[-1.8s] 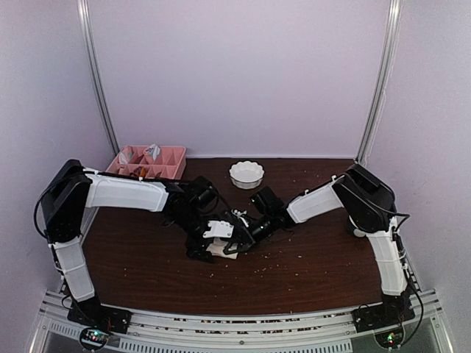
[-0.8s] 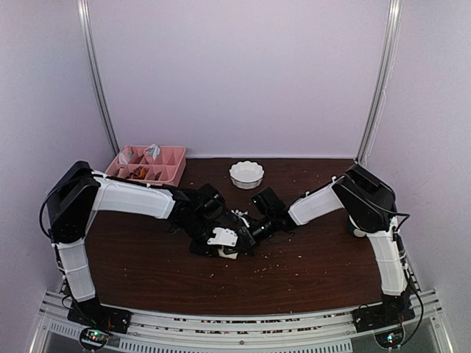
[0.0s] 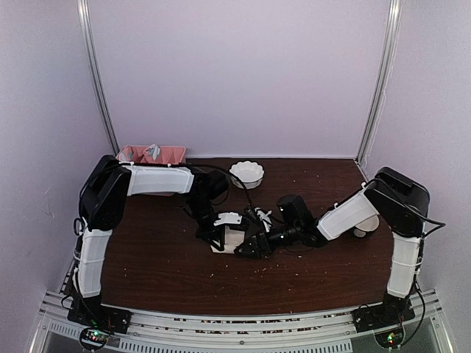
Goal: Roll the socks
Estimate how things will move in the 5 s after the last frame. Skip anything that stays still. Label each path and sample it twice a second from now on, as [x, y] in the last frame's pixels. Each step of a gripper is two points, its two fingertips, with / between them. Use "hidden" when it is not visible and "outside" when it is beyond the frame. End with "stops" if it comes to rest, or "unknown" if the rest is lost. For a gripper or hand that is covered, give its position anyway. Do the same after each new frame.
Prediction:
cream and brown socks: [228, 240] [226, 240] [221, 249] [217, 254] [217, 254] [217, 254] [216, 253] [214, 252] stops
left gripper: [222, 250]/[220, 246] [220, 250]/[218, 246] [215, 257]/[214, 254] [212, 263]/[211, 259] [212, 263]/[211, 260] [211, 263]/[211, 260] [207, 254]/[205, 250] [200, 241]/[197, 236] [194, 236]/[190, 231] [195, 221]/[191, 218] [198, 228]/[194, 224]
right gripper: [238, 256]/[235, 251] [277, 259]/[263, 245] [279, 264]/[263, 243] [272, 277]/[256, 261] [242, 276]/[232, 264] [224, 274]/[218, 262] [218, 268]/[215, 259] [215, 262]/[214, 257] [214, 260]/[213, 256] stops

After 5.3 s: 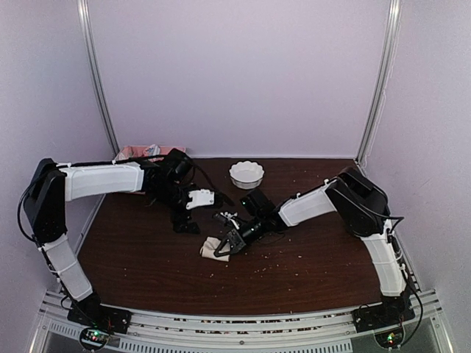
cream and brown socks: [215, 249] [217, 249] [218, 251] [219, 251] [224, 250] [225, 249] [221, 250] [214, 258] stops
left gripper: [199, 233]/[197, 229] [209, 258]/[207, 250] [210, 260]/[209, 252] [210, 258]/[210, 252] [218, 255]/[217, 251] [220, 256]/[218, 251] [216, 256]/[214, 251] [208, 263]/[208, 259] [208, 263]/[207, 260] [205, 261]/[204, 257] [195, 241]/[192, 236]
right gripper: [216, 256]/[214, 253] [215, 254]/[214, 252] [215, 254]/[214, 252] [216, 254]/[214, 252] [226, 253]/[224, 249] [248, 257]/[242, 249] [276, 263]/[261, 248] [269, 276]/[252, 259] [231, 277]/[223, 264] [221, 271]/[216, 261] [215, 261]/[214, 257]

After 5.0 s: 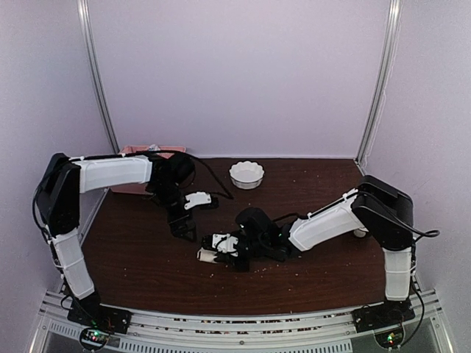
cream and brown socks: [212, 256] [211, 254] [210, 252] [214, 251] [218, 250] [216, 244] [222, 232] [222, 229] [221, 224] [220, 219] [220, 218]
left gripper: [195, 241]/[192, 236] [199, 244]/[196, 239] [201, 251]/[199, 245] [206, 257]/[205, 251] [213, 254]/[211, 249] [213, 248]/[212, 244] [218, 234]/[219, 230] [218, 231]/[219, 227] [216, 226]/[217, 222] [215, 221]/[216, 217] [213, 220]/[215, 215]
right gripper: [215, 261]/[214, 257] [214, 258]/[213, 254] [213, 255]/[212, 251] [216, 253]/[215, 249] [228, 252]/[224, 247] [265, 251]/[249, 240] [285, 235]/[272, 218] [282, 220]/[264, 198] [253, 220]/[243, 206] [226, 222]/[223, 217] [224, 218]/[222, 214]

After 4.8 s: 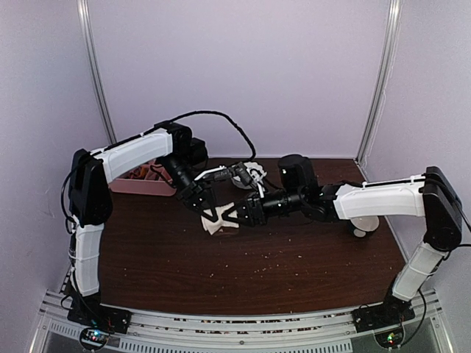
cream and brown socks: [220, 218] [221, 218] [222, 196] [220, 190] [220, 188] [223, 188] [225, 194] [222, 196] [222, 200] [221, 205] [224, 194]
left gripper: [215, 221]/[216, 217] [209, 218]/[213, 212] [218, 217]/[215, 208] [214, 199]/[212, 192] [215, 195]/[213, 188] [214, 191]/[213, 185] [216, 196]/[216, 190] [218, 209]/[220, 204] [217, 215]/[220, 210] [213, 220]/[216, 215] [208, 186]/[211, 179]
right gripper: [224, 219]/[222, 215] [224, 217]/[222, 213] [226, 196]/[225, 192] [224, 188]/[223, 184] [222, 185]/[222, 181] [222, 187]/[222, 183] [226, 193]/[225, 188] [249, 203]/[247, 197] [234, 205]/[233, 199] [231, 207]/[229, 203] [235, 198]/[233, 194]

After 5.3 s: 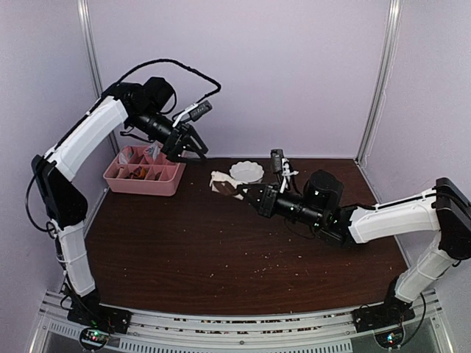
cream and brown socks: [227, 185] [221, 177] [217, 170] [218, 167] [194, 160] [153, 151] hidden hidden hidden [177, 194] [179, 167]
pink divided organizer box: [146, 171] [146, 171] [146, 171] [146, 171] [146, 171] [146, 171] [146, 171] [148, 173] [155, 180] [169, 193] [169, 193]
left gripper: [205, 160]/[208, 151] [209, 160]/[212, 153] [212, 161]/[215, 157] [212, 167]/[215, 163] [191, 163]/[194, 160] [155, 162]/[158, 159] [155, 180]/[158, 178] [158, 184]/[162, 181] [164, 192]/[168, 189] [177, 203]/[181, 199] [179, 175]/[182, 172]
right gripper: [238, 191]/[237, 187] [233, 183]/[231, 178] [228, 176]/[228, 172] [227, 176]/[227, 171] [230, 186]/[228, 180] [240, 200]/[238, 193] [241, 203]/[239, 198] [241, 203]/[239, 198] [241, 205]/[239, 200] [240, 209]/[239, 204] [239, 213]/[238, 208]

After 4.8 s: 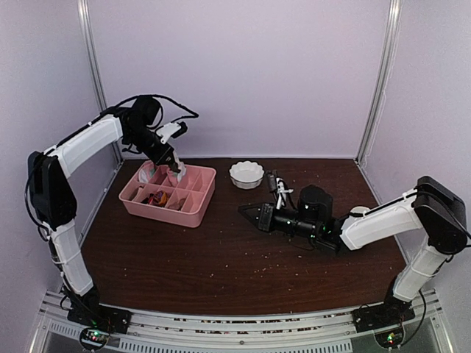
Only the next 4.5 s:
cream and brown socks: [177, 165] [183, 170] [188, 175] [190, 178] stops
left gripper: [177, 173]/[180, 170] [182, 178]/[186, 175] [188, 184]/[191, 180] [190, 187]/[193, 183] [189, 189]/[193, 185] [184, 181]/[191, 177] [159, 191]/[167, 183] [119, 217]/[123, 203] [123, 205]/[128, 188] [126, 207]/[130, 189]
right gripper: [239, 212]/[238, 207] [239, 215]/[237, 209] [239, 217]/[237, 212] [238, 219]/[237, 214] [238, 220]/[237, 215] [238, 220]/[237, 215] [271, 221]/[271, 210] [336, 224]/[340, 202] [380, 218]/[396, 197] [373, 217]/[387, 196]

